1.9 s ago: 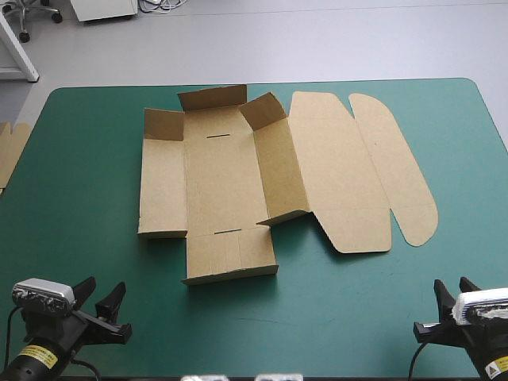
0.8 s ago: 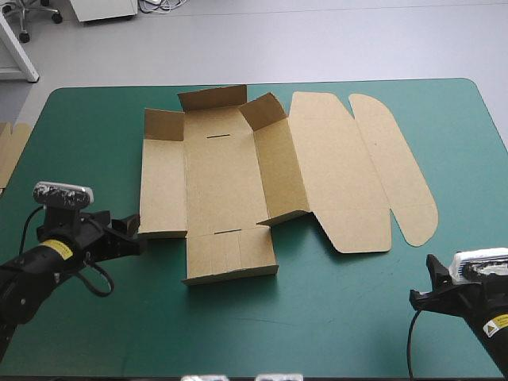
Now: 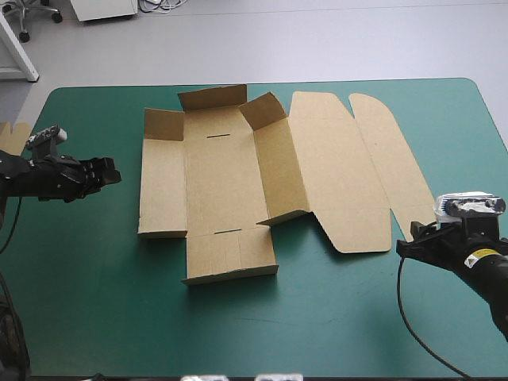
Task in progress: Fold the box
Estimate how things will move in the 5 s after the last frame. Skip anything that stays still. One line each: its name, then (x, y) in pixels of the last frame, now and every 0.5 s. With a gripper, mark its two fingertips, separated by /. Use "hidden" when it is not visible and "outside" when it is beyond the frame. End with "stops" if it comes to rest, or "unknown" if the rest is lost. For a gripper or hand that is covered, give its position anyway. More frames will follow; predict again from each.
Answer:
brown cardboard box: (279, 179) (279, 179) (279, 179) (280, 179) (281, 179) (285, 183) (288, 214) (268, 234) (251, 251) (244, 260) (247, 264)
left gripper: (108, 161)/(119, 177) (130, 201)/(119, 212) (151, 198)/(138, 210) (169, 195)/(157, 207) (169, 198)/(165, 202) (172, 196)/(168, 201) (174, 189)/(170, 193) (181, 161)/(178, 162) (195, 141)/(192, 139) (217, 147)/(216, 143) (222, 159)/(221, 154)
right gripper: (414, 223)/(441, 222) (412, 227)/(440, 225) (413, 222)/(441, 220) (414, 217)/(442, 216) (414, 217)/(442, 216) (414, 217)/(441, 216) (414, 218)/(442, 216) (414, 219)/(442, 217) (415, 219)/(443, 217) (420, 215)/(448, 214) (422, 187)/(450, 184)

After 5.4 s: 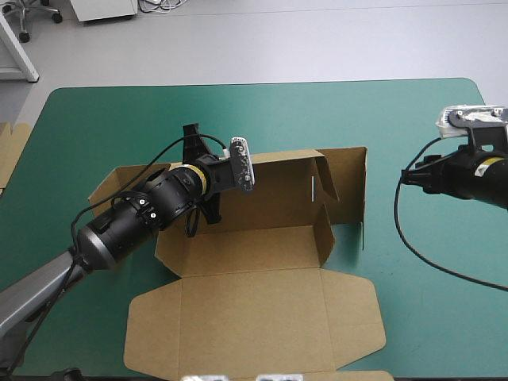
brown cardboard box: (248, 265) (258, 257) (269, 249) (272, 249) (272, 250) (273, 252) (273, 252) (272, 252) (271, 253) (268, 254) (263, 256)
left gripper: (225, 167)/(224, 161) (233, 156)/(231, 149) (241, 144)/(239, 137) (244, 145)/(243, 138) (246, 150)/(246, 143) (249, 154)/(249, 147) stops
right gripper: (421, 162)/(448, 157) (410, 137)/(436, 129) (398, 112)/(423, 101) (391, 110)/(414, 100) (386, 114)/(408, 106) (380, 119)/(401, 112) (374, 131)/(393, 126) (368, 146)/(384, 142) (361, 164)/(372, 160) (353, 179)/(360, 174) (346, 191)/(352, 186)

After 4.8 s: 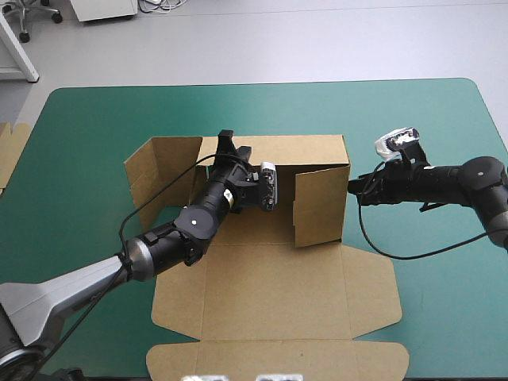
brown cardboard box: (266, 256) (259, 256) (259, 256) (262, 254) (271, 250) (277, 247) (280, 246) (283, 247) (287, 248) (291, 249) (295, 251)
left gripper: (248, 155)/(248, 148) (246, 154)/(246, 147) (245, 154)/(245, 147) (246, 152)/(246, 145) (249, 149)/(249, 142) (252, 149)/(252, 142) (254, 150)/(254, 143) (261, 153)/(260, 144) (269, 159)/(267, 145) (278, 164)/(275, 147) (297, 168)/(295, 151)
right gripper: (348, 187)/(353, 182) (344, 198)/(349, 193) (338, 201)/(344, 196) (335, 193)/(341, 190) (326, 186)/(334, 183) (327, 178)/(335, 176) (329, 168)/(339, 167) (331, 164)/(341, 163) (333, 163)/(343, 162) stops

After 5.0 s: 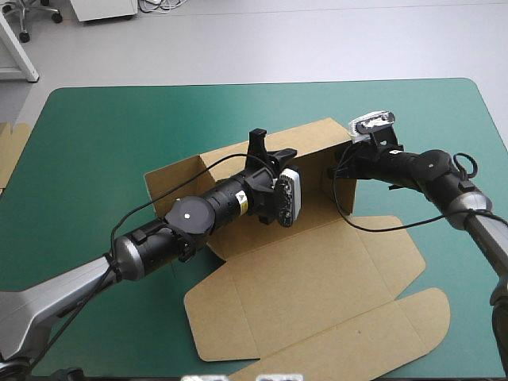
brown cardboard box: (295, 251) (295, 250) (288, 248) (282, 245) (293, 250) (291, 248) (295, 254) (311, 257) (318, 253) (314, 237) (314, 237)
left gripper: (297, 168)/(295, 151) (300, 164)/(297, 147) (252, 146)/(244, 127) (148, 107)/(123, 92) (88, 90)/(53, 84) (49, 114)/(16, 110) (44, 156)/(13, 155) (49, 184)/(22, 182) (57, 207)/(33, 202) (64, 202)/(40, 198) (67, 202)/(43, 198)
right gripper: (335, 162)/(343, 161) (336, 162)/(343, 161) (336, 162)/(343, 161) (337, 161)/(344, 160) (338, 161)/(345, 160) (339, 160)/(346, 160) (344, 165)/(351, 164) (361, 164)/(368, 162) (369, 155)/(376, 153) (365, 137)/(372, 135) (362, 132)/(374, 129)

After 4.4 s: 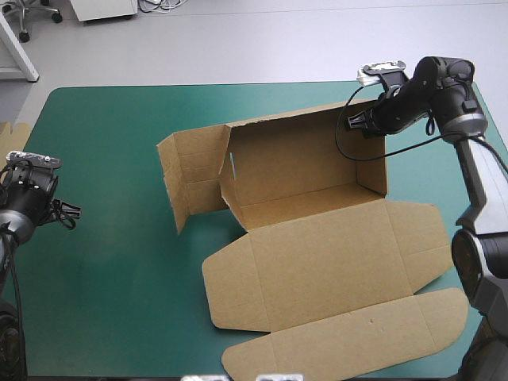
brown cardboard box: (314, 237) (314, 237) (314, 236) (314, 236) (314, 236) (314, 236) (313, 236) (309, 233) (310, 224) (309, 229) (308, 234)
left gripper: (63, 202)/(40, 198) (67, 202)/(43, 198) (70, 202)/(46, 198) (73, 202)/(49, 198) (75, 201)/(51, 197) (77, 199)/(53, 196) (79, 199)/(55, 196) (80, 199)/(56, 196) (82, 198)/(58, 195) (84, 198)/(61, 195) (87, 197)/(63, 195)
right gripper: (365, 137)/(372, 136) (362, 132)/(374, 130) (359, 127)/(375, 124) (356, 122)/(376, 118) (376, 147)/(398, 143) (369, 168)/(391, 164) (358, 174)/(376, 172) (358, 164)/(366, 162) (364, 155)/(371, 154) (363, 152)/(375, 150) (362, 149)/(379, 147)

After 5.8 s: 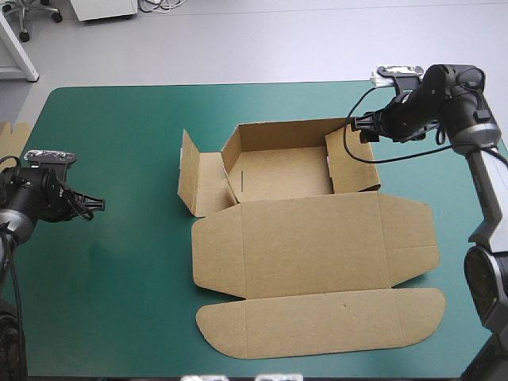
brown cardboard box: (308, 237) (308, 236) (309, 236) (310, 233) (307, 220) (299, 201) (293, 190) (291, 185) (288, 188) (291, 193) (297, 193)
left gripper: (91, 196)/(67, 194) (93, 196)/(69, 193) (95, 195)/(72, 192) (103, 194)/(80, 191) (116, 185)/(93, 181) (128, 169)/(107, 165) (145, 162)/(129, 155) (165, 156)/(153, 147) (177, 144)/(170, 146) (191, 137)/(187, 148) (203, 135)/(200, 146)
right gripper: (362, 142)/(382, 140) (352, 157)/(370, 154) (356, 163)/(368, 161) (361, 158)/(368, 156) (364, 141)/(370, 139) (368, 119)/(374, 117) (368, 109)/(375, 107) (365, 110)/(372, 109) (354, 116)/(361, 115) (348, 120)/(355, 118) (350, 120)/(357, 118)

